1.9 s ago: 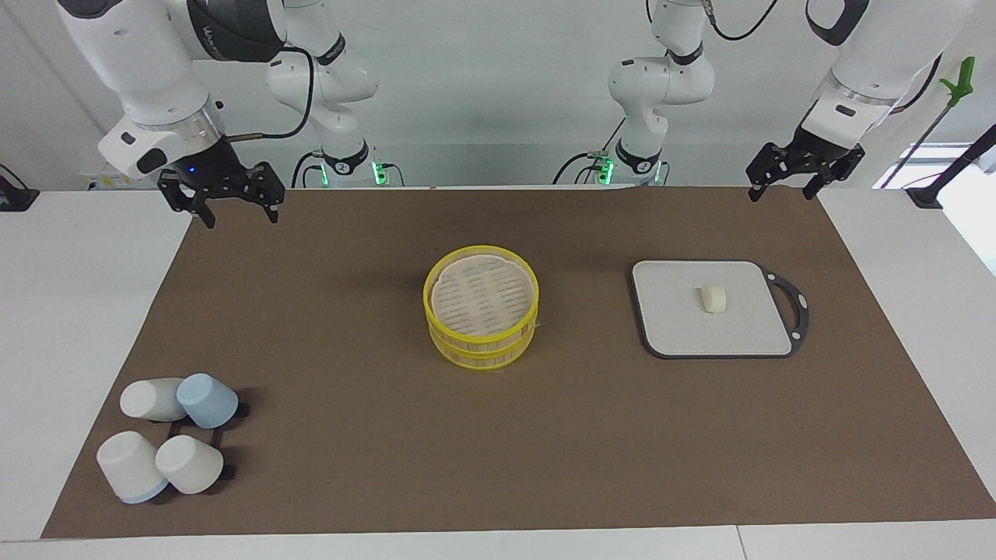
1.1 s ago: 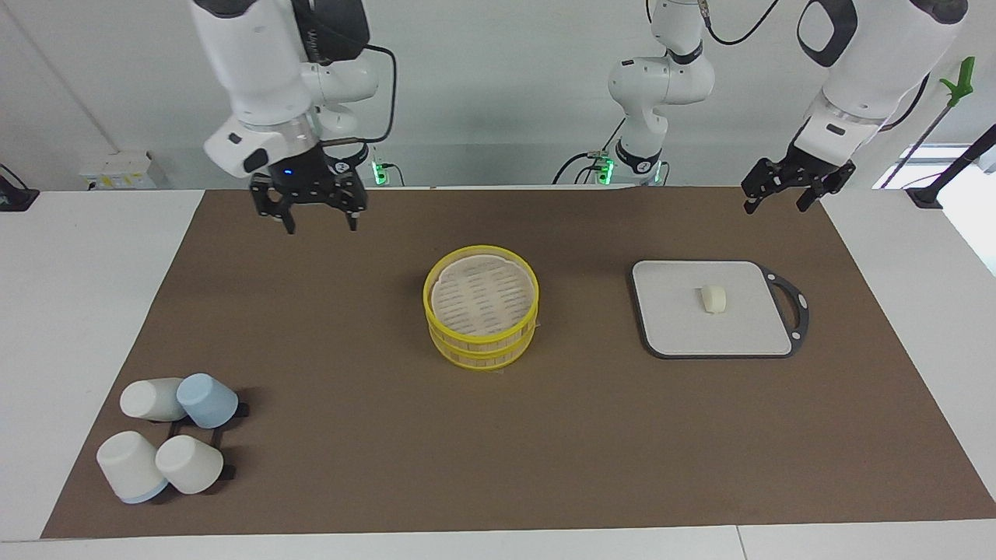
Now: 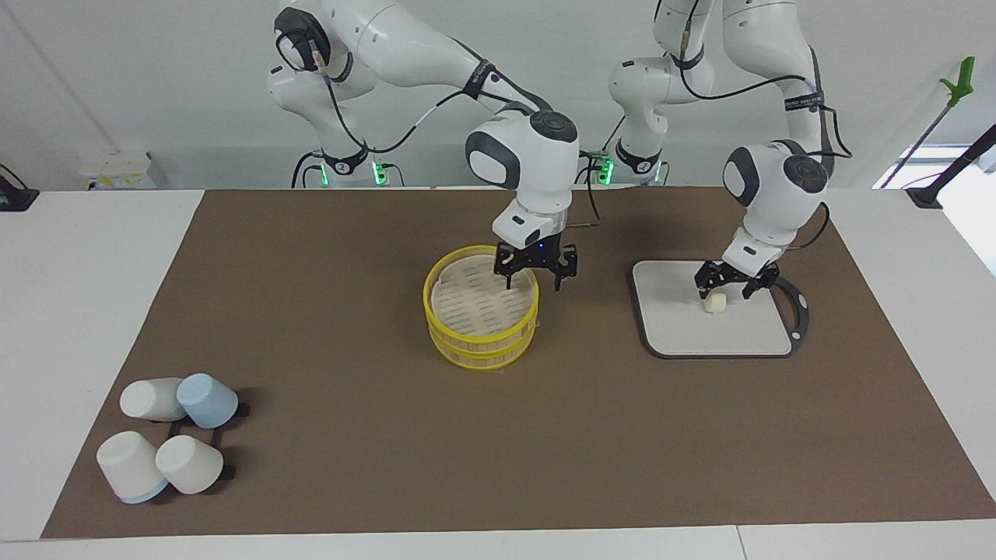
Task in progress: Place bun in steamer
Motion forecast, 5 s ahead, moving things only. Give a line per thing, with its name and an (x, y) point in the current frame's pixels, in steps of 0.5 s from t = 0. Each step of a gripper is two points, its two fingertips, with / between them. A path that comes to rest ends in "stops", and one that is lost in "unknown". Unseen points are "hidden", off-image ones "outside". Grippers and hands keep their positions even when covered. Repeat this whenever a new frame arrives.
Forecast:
yellow-rimmed steamer lid: (481, 296) (481, 296) (481, 296) (457, 292) (335, 279) (257, 287) (246, 288) (283, 291) (350, 290) (461, 279) (467, 293)
small white bun: (713, 297) (713, 297) (719, 300) (715, 295) (675, 264) (530, 292) (488, 305) (485, 306) (482, 305) hidden hidden
robot's left gripper: (704, 297)/(744, 297) (702, 299)/(738, 298) (714, 302)/(722, 301) (723, 296)/(727, 296) (695, 264)/(699, 263) (499, 292)/(506, 291) (479, 311)/(492, 309) (471, 310)/(510, 302) (588, 273)/(630, 260) (739, 238)/(785, 232) (755, 234)/(804, 231)
robot's right gripper: (510, 288)/(554, 290) (521, 293)/(549, 294) (523, 298)/(542, 298) (527, 294)/(531, 294) (406, 275)/(410, 275) (312, 278)/(317, 278) (318, 278)/(323, 278) (332, 278)/(336, 278) (419, 273)/(424, 273) (516, 279)/(520, 279) (520, 295)/(524, 295)

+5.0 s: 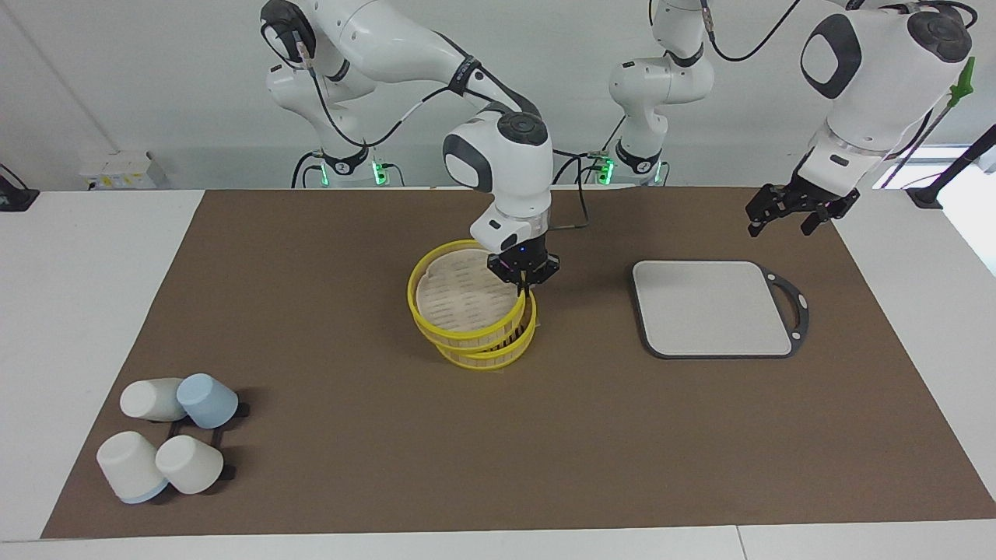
robot's right gripper: (521, 295)/(525, 296) (530, 297)/(534, 297) (532, 301)/(535, 301) (533, 304)/(539, 304) (522, 304)/(549, 305) (486, 287)/(520, 291) (314, 235)/(369, 240) (231, 224)/(287, 227) (218, 230)/(273, 232) (208, 232)/(265, 233) (192, 232)/(249, 233)

